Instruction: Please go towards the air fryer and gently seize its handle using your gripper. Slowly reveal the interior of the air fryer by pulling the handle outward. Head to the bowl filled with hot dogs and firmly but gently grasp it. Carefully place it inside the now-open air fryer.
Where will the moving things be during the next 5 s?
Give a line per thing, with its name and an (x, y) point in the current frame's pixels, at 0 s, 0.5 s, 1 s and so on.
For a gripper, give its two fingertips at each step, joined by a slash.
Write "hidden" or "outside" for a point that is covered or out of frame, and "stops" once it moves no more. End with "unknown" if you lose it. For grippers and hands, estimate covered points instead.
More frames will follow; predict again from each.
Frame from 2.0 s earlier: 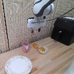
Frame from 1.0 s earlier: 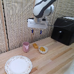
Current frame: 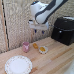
gripper: (43, 33)/(37, 32) (45, 34)/(39, 33) (48, 36)/(43, 34) (52, 35)/(47, 33) (55, 34)/(50, 33) (59, 34)/(54, 33) (63, 34)/(58, 32) (63, 35)/(58, 33) (62, 36)/(58, 34) (61, 36)/(59, 35) (60, 36)/(58, 36)

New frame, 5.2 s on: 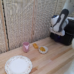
black air fryer drawer: (61, 36) (60, 37) (59, 38) (58, 38) (58, 39) stops
gripper: (60, 37)/(57, 36) (57, 37)/(54, 37) (55, 38)/(53, 37) (54, 40)/(52, 39) (53, 42)/(51, 41) (53, 40)/(50, 39) (53, 37)/(48, 35) (55, 38)/(48, 37) (56, 40)/(49, 39) (56, 42)/(48, 42) (55, 46)/(48, 46)

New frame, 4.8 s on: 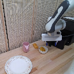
white bowl of hot dogs: (43, 50) (43, 50) (44, 50) (45, 50) (45, 50) (44, 49) (44, 44) (44, 38) (45, 31) (47, 27) (51, 28)
gripper: (56, 44)/(48, 44) (55, 48)/(48, 48) (56, 50)/(49, 51) (55, 51)/(49, 51) (52, 50)/(50, 51) (50, 48)/(49, 48) (49, 44)/(49, 44) (48, 39)/(48, 39) (48, 32)/(48, 32) (52, 26)/(52, 26) (57, 25)/(57, 25)

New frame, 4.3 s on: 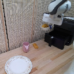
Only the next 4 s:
white bowl of hot dogs: (45, 27) (49, 27) (53, 28) (57, 28) (56, 32) (56, 35) (55, 36) (53, 36) (53, 37)
gripper: (50, 28)/(50, 28) (56, 25)/(55, 25) (60, 27)/(59, 27) (62, 29)/(61, 29) (60, 33)/(60, 33) (61, 36)/(61, 36) (59, 37)/(59, 37) (59, 38)/(58, 37) (60, 37)/(56, 36)

